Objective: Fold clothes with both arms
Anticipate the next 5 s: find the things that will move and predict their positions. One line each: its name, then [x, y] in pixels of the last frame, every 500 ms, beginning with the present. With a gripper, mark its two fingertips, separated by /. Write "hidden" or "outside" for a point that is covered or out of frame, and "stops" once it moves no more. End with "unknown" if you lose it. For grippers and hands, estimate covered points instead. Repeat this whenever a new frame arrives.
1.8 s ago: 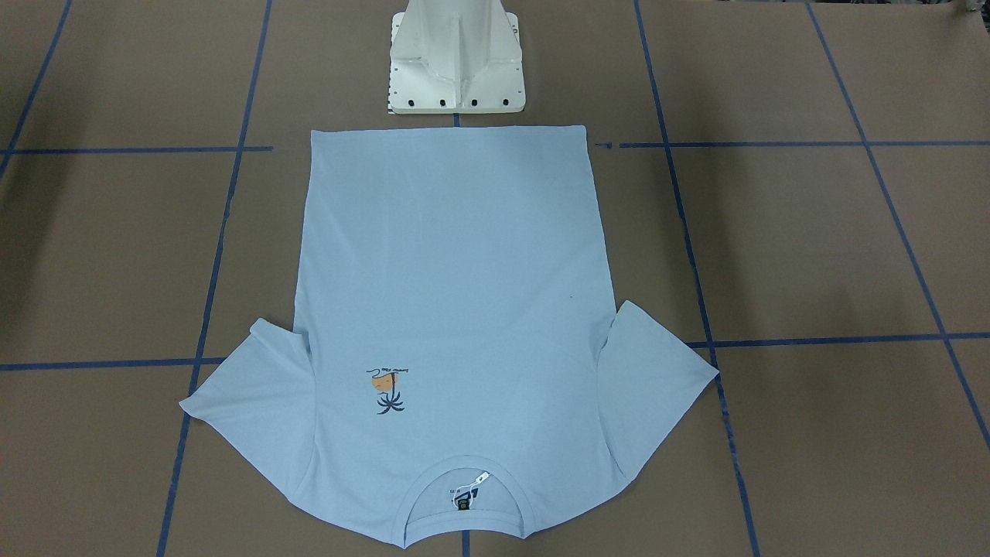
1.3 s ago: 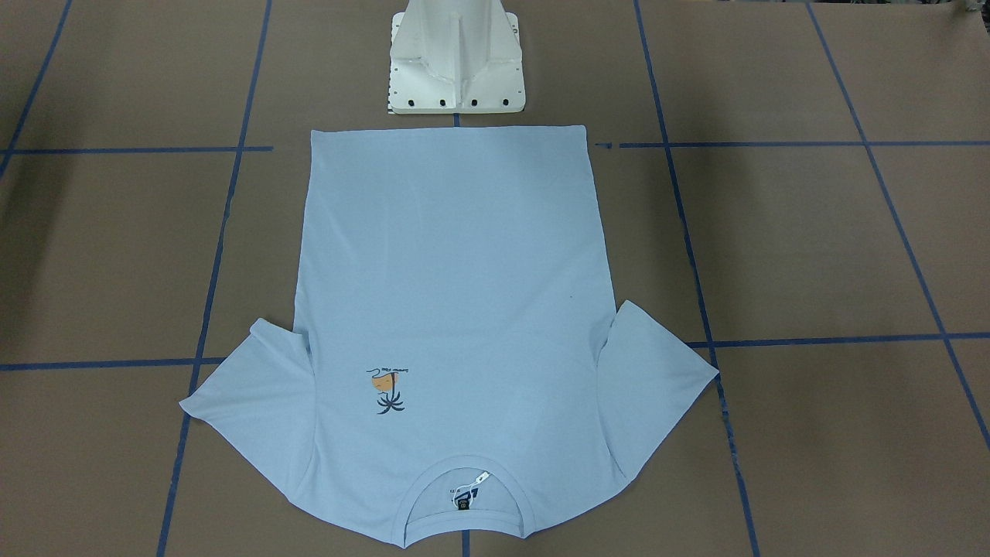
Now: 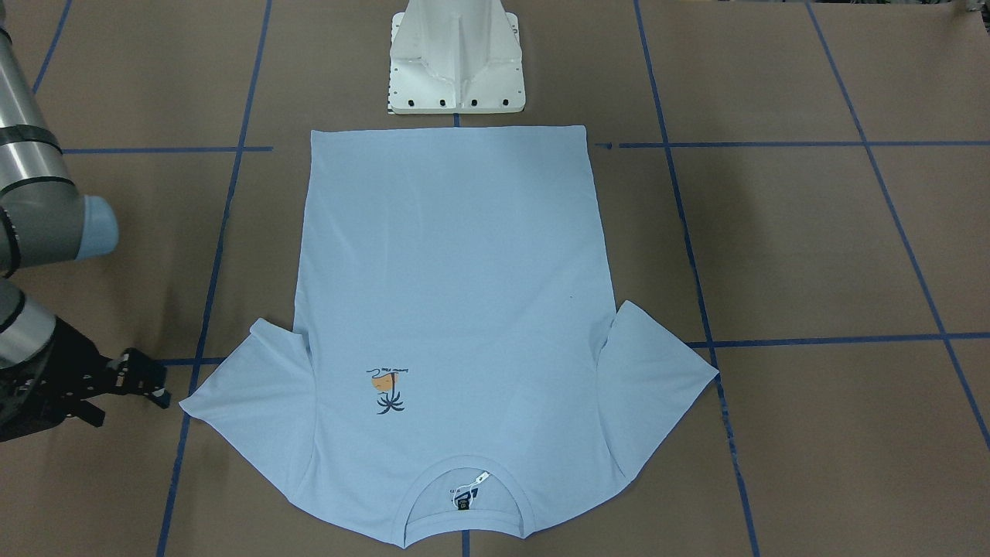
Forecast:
robot's right gripper: [164, 404]/[102, 421] [224, 392]/[169, 407] [224, 392]/[179, 404] [207, 403]/[194, 406] [224, 402]/[224, 403] [357, 364]/[356, 364] [418, 385]/[400, 388] [411, 406]/[353, 413] [361, 452]/[296, 457] [346, 491]/[285, 496] [310, 506]/[291, 509]

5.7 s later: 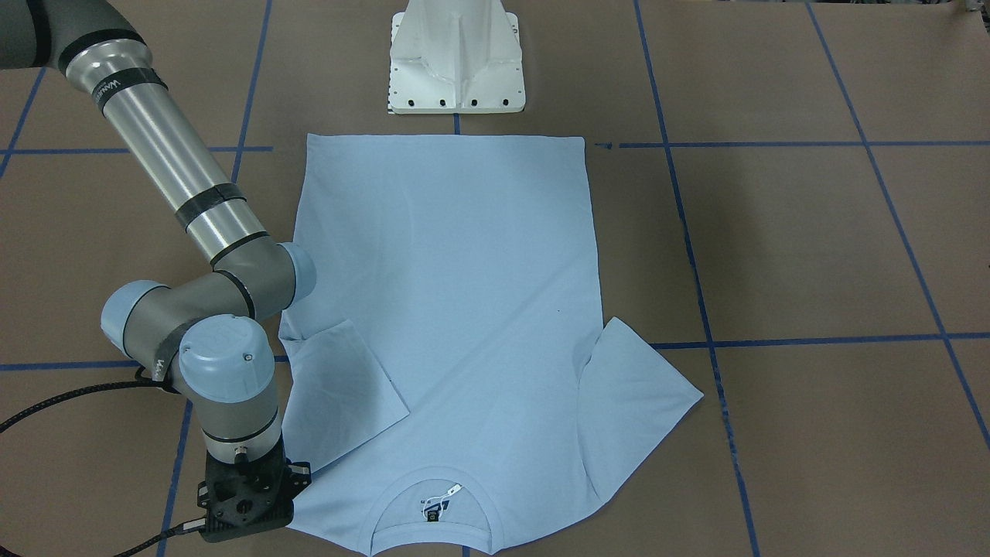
robot's left gripper: outside outside/[987, 281] [921, 349]/[854, 338] [761, 389]/[703, 386] [729, 415]/[677, 414] [708, 409]/[660, 407] [710, 408]/[664, 406] [710, 408]/[666, 406] [708, 408]/[669, 406] [693, 408]/[680, 408] [689, 408]/[689, 408]
robot's right gripper: [265, 520]/[264, 520] [277, 522]/[256, 528] [294, 461]/[224, 474] [246, 356]/[169, 365] [244, 342]/[167, 351] stops

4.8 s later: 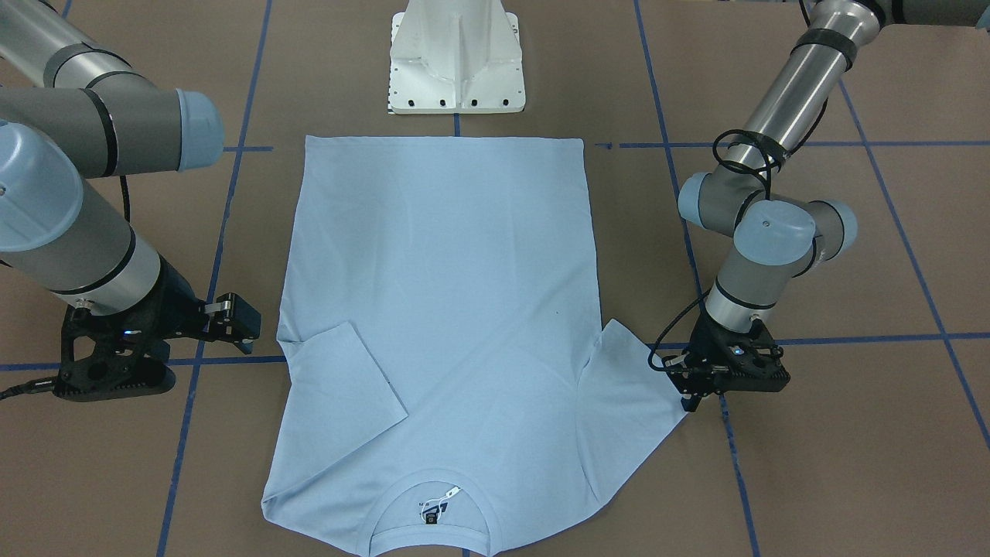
robot's left gripper: [687, 408]/[687, 408] [702, 412]/[702, 412] [723, 420]/[722, 420] [694, 406]/[693, 406] [567, 383]/[566, 384] [530, 418]/[529, 418] [516, 428]/[515, 428] [521, 437]/[518, 438] [568, 425]/[517, 429] [623, 357]/[567, 357] [681, 253]/[623, 248]
robot's right gripper: [247, 347]/[171, 356] [250, 347]/[174, 356] [252, 346]/[176, 355] [252, 347]/[176, 355] [249, 348]/[173, 356] [248, 349]/[172, 357] [248, 349]/[172, 357] [248, 351]/[173, 359] [255, 344]/[181, 353] [287, 289]/[218, 294] [301, 199]/[242, 204]

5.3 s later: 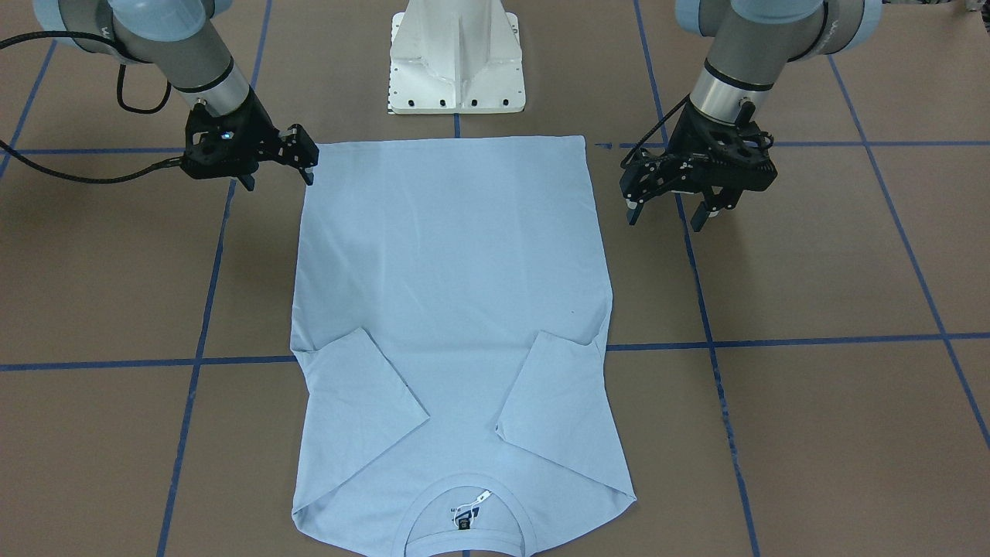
robot's left gripper: [691, 230]/[632, 223] [686, 222]/[627, 214] [685, 222]/[626, 214] [684, 222]/[625, 213] [683, 222]/[624, 214] [681, 223]/[622, 214] [660, 207]/[605, 204] [609, 165]/[563, 171] [601, 144]/[559, 153] [594, 135]/[556, 144] [594, 138]/[558, 147]
robot's right gripper: [310, 182]/[256, 188] [328, 162]/[278, 165] [335, 153]/[287, 156] [339, 151]/[292, 153] [334, 152]/[305, 154] [321, 153]/[319, 153] [330, 140]/[328, 140] stops

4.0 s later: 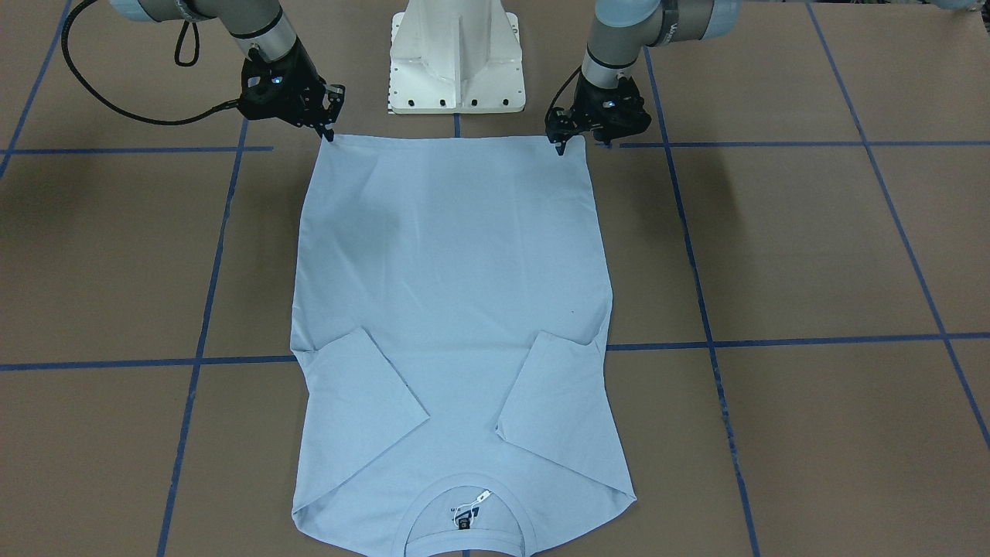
light blue T-shirt: [458, 347] [458, 347] [458, 347] [458, 345] [458, 345] [455, 313] [451, 270] [449, 255] [449, 271] [449, 288] [451, 307]
robot's left gripper: [601, 145]/[559, 154] [594, 135]/[556, 144] [594, 138]/[558, 147] [585, 143]/[567, 148] [574, 143]/[571, 144] [571, 129]/[569, 129] [564, 75]/[563, 75] [554, 34]/[552, 34] [557, 56]/[556, 56] [571, 118]/[570, 118] [607, 205]/[605, 205]
robot's right gripper: [331, 140]/[329, 141] [330, 141]/[329, 141] [331, 139]/[329, 140] [331, 139]/[329, 139] [330, 139]/[328, 140] [328, 131]/[327, 131] [318, 78]/[317, 79] [309, 30]/[308, 30] [308, 75]/[307, 76] [300, 174]/[298, 174] [294, 281]/[292, 281]

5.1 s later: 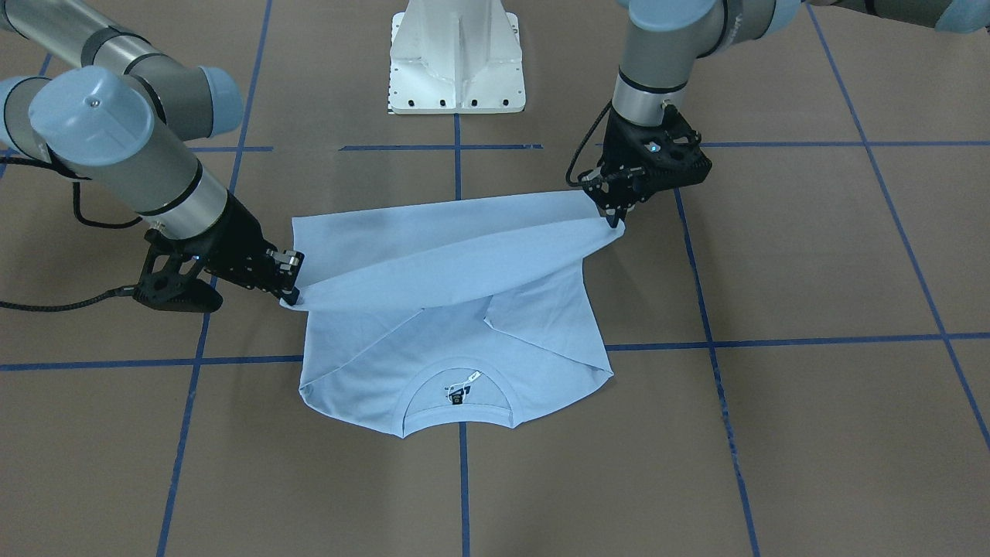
robot's left gripper: [615, 228]/[613, 228] [631, 308]/[630, 308] [622, 346]/[621, 347] [625, 360]/[623, 361] [622, 361]/[620, 361] [636, 356]/[606, 363] [643, 330]/[587, 342] [649, 304]/[592, 314] stops
robot's right gripper: [294, 301]/[292, 301] [290, 358]/[288, 358] [289, 380]/[287, 380] [285, 386]/[283, 386] [293, 383]/[291, 382] [307, 385]/[268, 381] [327, 327]/[269, 326] [343, 252]/[290, 253] [337, 244]/[285, 244] [326, 246]/[277, 245] [310, 247]/[303, 246]

